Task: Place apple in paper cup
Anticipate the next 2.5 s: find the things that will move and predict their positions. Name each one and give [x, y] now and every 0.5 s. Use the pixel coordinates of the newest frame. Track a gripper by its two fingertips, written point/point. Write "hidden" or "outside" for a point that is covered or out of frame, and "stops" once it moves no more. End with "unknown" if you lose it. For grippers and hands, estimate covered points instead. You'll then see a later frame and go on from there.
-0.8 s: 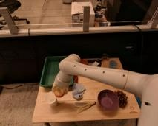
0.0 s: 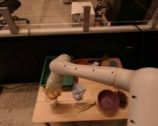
red-yellow apple: [52, 94] [51, 95] [51, 97] stops
robot's right gripper: [57, 95]/[45, 94] [61, 95]/[41, 93] stops

